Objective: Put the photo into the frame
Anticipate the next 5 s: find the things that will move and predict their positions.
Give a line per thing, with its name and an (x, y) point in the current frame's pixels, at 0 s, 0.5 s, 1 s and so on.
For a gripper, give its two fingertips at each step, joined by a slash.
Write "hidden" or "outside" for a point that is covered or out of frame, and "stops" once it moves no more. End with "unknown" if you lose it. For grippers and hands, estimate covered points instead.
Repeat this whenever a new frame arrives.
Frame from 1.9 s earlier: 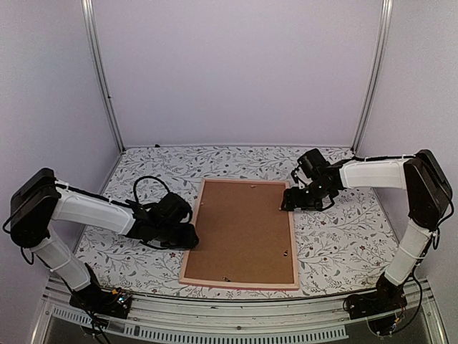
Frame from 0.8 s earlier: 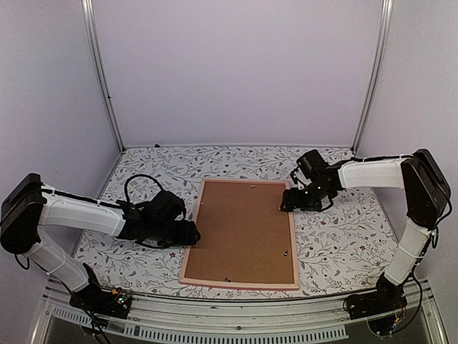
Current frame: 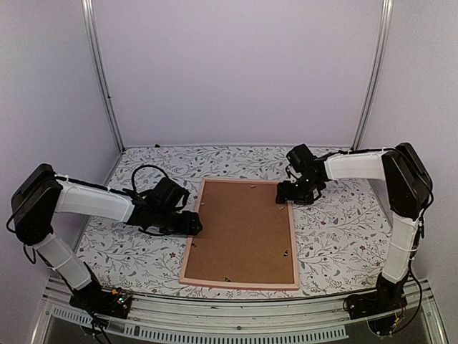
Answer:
robot's left gripper: (183, 229)/(201, 228) (185, 230)/(203, 230) (191, 231)/(202, 230) (193, 229)/(197, 229) (192, 229)/(196, 229) (192, 229)/(196, 229) (192, 229)/(196, 229) (192, 229)/(196, 229) (192, 234)/(196, 234) (196, 238)/(201, 238) (195, 239)/(204, 239)
robot's right gripper: (277, 201)/(297, 202) (281, 208)/(297, 208) (283, 208)/(296, 209) (283, 208)/(296, 209) (284, 209)/(296, 209) (287, 208)/(295, 208) (289, 208)/(294, 208) (286, 206)/(294, 206) (283, 202)/(291, 203) (281, 198)/(291, 198) (289, 203)/(303, 204)

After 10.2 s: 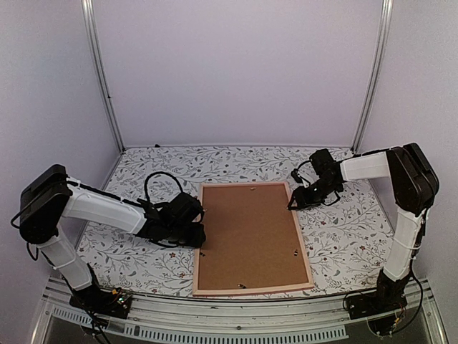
robot's right gripper: (290, 208)/(299, 207) (290, 208)/(298, 207) (289, 208)/(297, 207) (288, 208)/(297, 207) (290, 208)/(296, 207) (289, 204)/(296, 204) (287, 206)/(297, 204) (287, 209)/(296, 207) (290, 208)/(295, 207) (287, 208)/(296, 207) (294, 213)/(310, 213)

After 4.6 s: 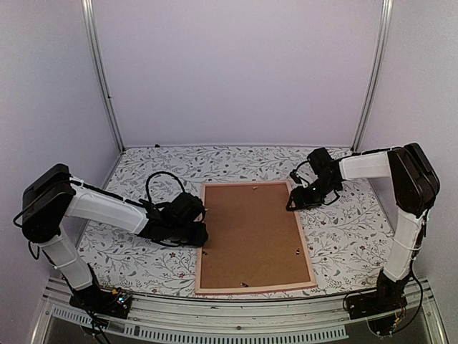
robot's right gripper: (287, 209)/(299, 208) (297, 223)/(315, 223) (295, 248)/(315, 248) (294, 251)/(311, 250) (294, 252)/(309, 251) (298, 252)/(307, 251) (296, 251)/(303, 250) (292, 248)/(303, 247) (296, 246)/(304, 246) (298, 245)/(304, 245) (294, 243)/(304, 242)

